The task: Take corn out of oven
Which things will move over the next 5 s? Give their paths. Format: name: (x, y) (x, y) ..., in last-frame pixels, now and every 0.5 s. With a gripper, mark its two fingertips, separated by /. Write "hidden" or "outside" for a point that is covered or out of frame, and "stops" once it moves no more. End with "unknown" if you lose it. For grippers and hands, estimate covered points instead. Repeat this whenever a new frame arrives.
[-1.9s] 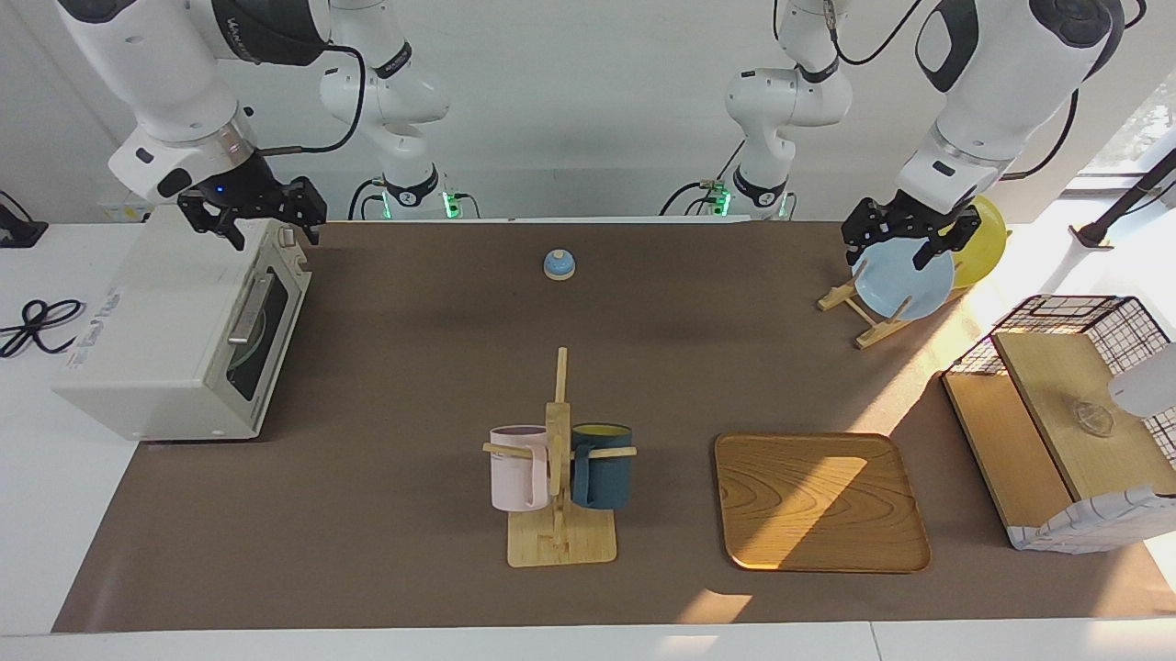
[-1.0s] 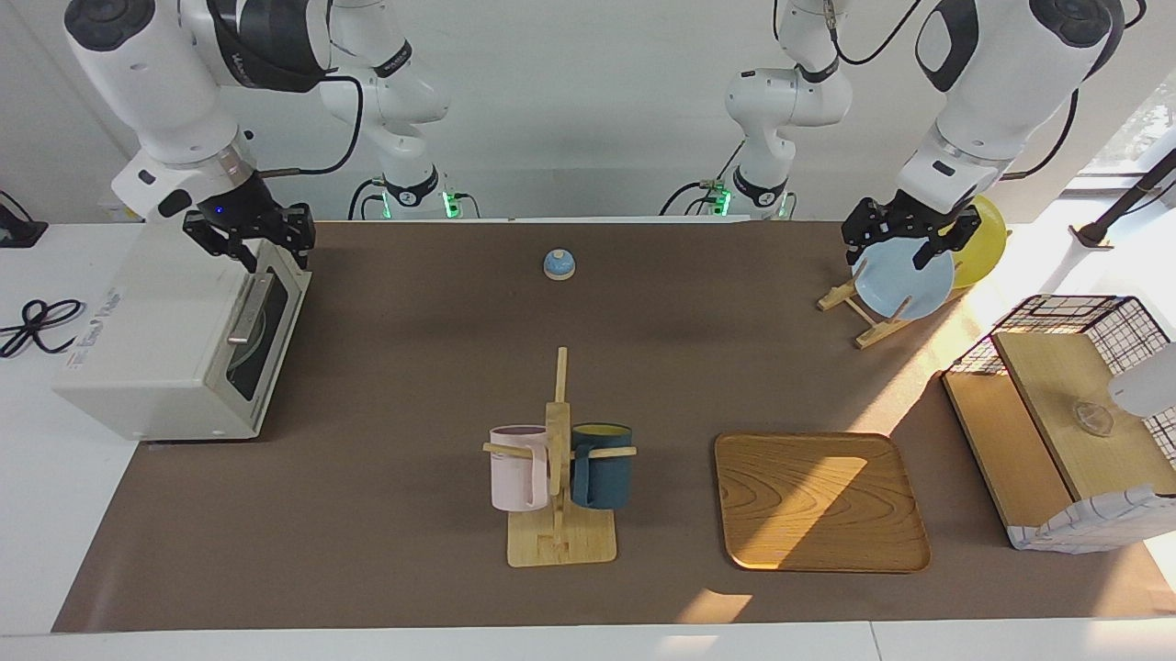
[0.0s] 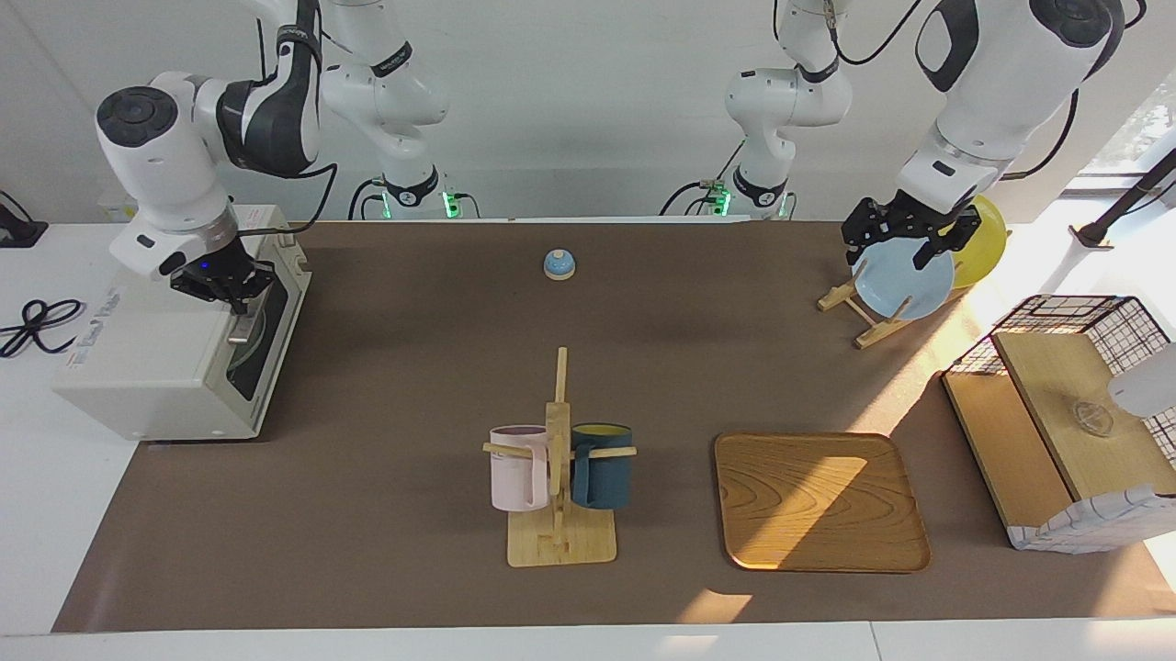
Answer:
oven door with glass window: (261, 332) (262, 332) (268, 332) (294, 343) (318, 357) stops
pale green plate: hidden hidden (252, 340) (252, 340) (253, 341) (255, 342) (258, 342) (259, 342) (259, 343) (290, 351) (386, 345)
yellow corn cob: hidden hidden (250, 330) (250, 330) (254, 332) (259, 334) (260, 335) (261, 336) (261, 337) (284, 347) (372, 342)
robot's right gripper: (240, 311)/(240, 311) (245, 312)/(245, 312) (265, 315)/(266, 315) (345, 345)/(346, 345) (373, 371)/(373, 371) (373, 364)/(376, 364) (329, 336)/(351, 337) (306, 333)/(329, 333) (309, 336)/(313, 336) (380, 338)/(382, 338) (489, 324)/(490, 324)

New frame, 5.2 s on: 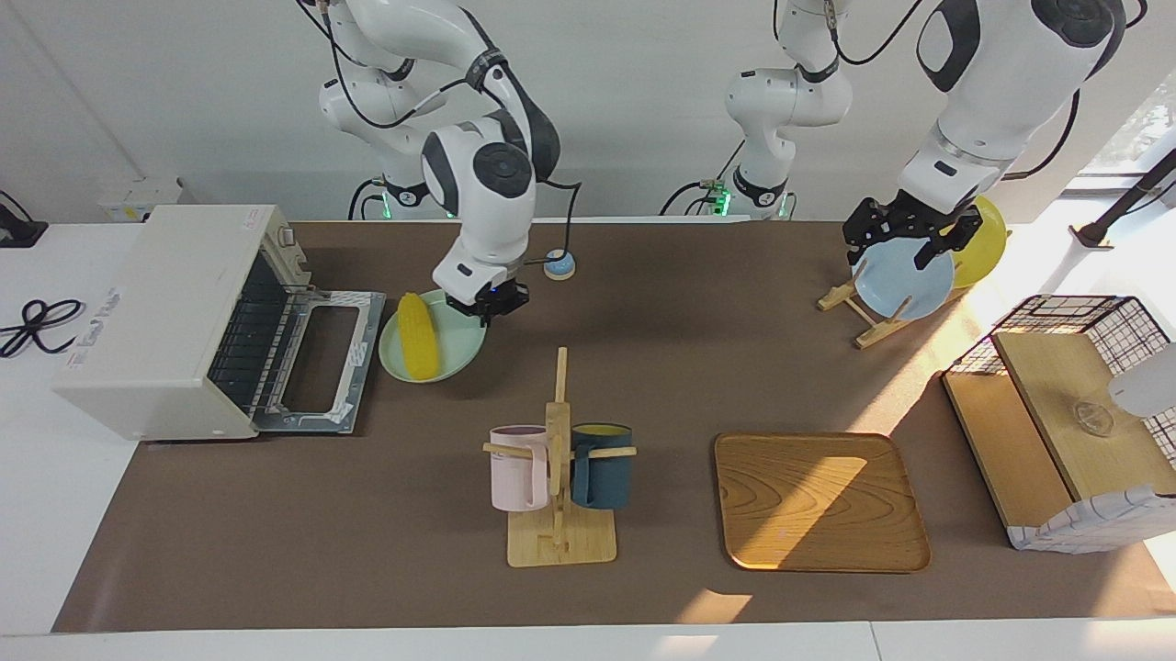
oven door with glass window: (322, 362) (322, 362) (322, 362) (322, 362) (322, 362) (321, 360) (315, 353) (293, 340) (271, 335) (261, 332) (261, 332)
pale green plate: (432, 338) (505, 338) (516, 347) stops
yellow corn cob: (417, 336) (492, 337) (511, 344) stops
robot's left gripper: (857, 261)/(919, 264) (858, 261)/(920, 263) (858, 260)/(920, 263) (778, 255)/(839, 260) (662, 257)/(718, 261) (574, 273)/(626, 275) (524, 287)/(574, 291) (481, 310)/(530, 315) (480, 328)/(528, 333) (482, 339)/(529, 342) (492, 345)/(518, 347)
robot's right gripper: (526, 324)/(528, 324) (563, 346)/(567, 346) (520, 349)/(541, 350) (434, 356)/(435, 356) (381, 359)/(382, 359) (372, 365)/(373, 365) (360, 349)/(361, 349) (262, 309)/(262, 309) (236, 255)/(259, 254) (239, 248)/(308, 241) (239, 244)/(307, 237)

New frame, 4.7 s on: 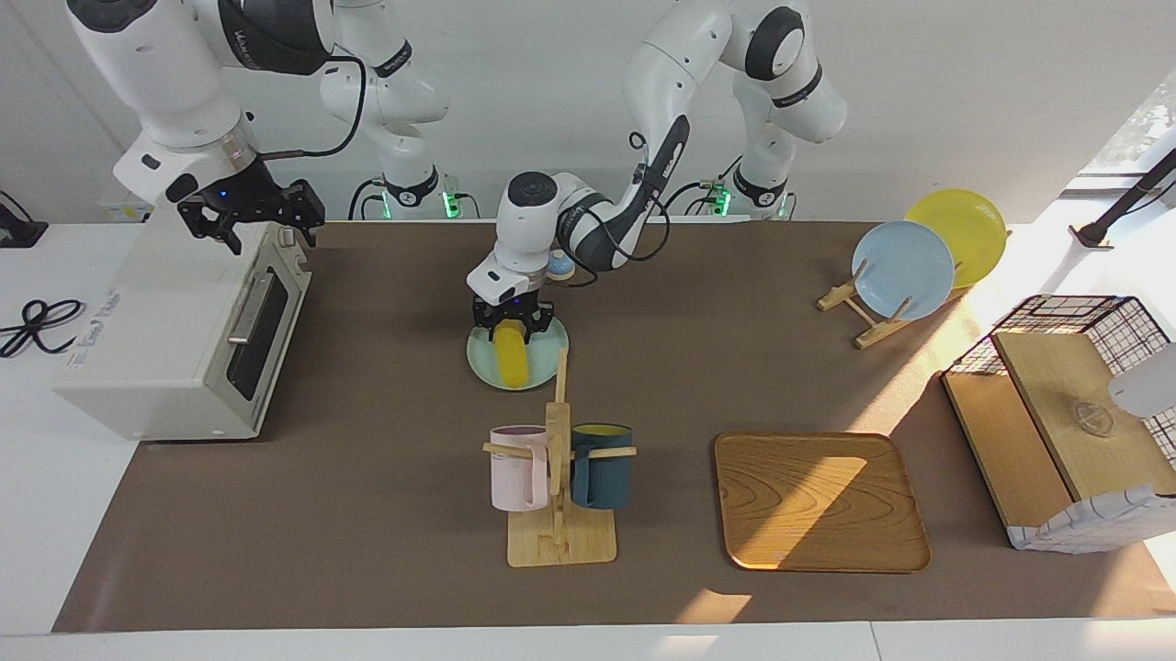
yellow corn cob: (511, 345) (511, 349) (623, 369) (768, 428) (823, 499) (823, 520) (820, 515) stops
robot's left gripper: (488, 342)/(523, 344) (497, 348)/(523, 349) (602, 357)/(632, 357) (741, 412)/(772, 410) (800, 484)/(830, 482) (802, 507)/(832, 507) (798, 505)/(838, 507) (819, 477)/(876, 479) (863, 386)/(925, 387) (889, 277)/(953, 276) (863, 240)/(923, 239)

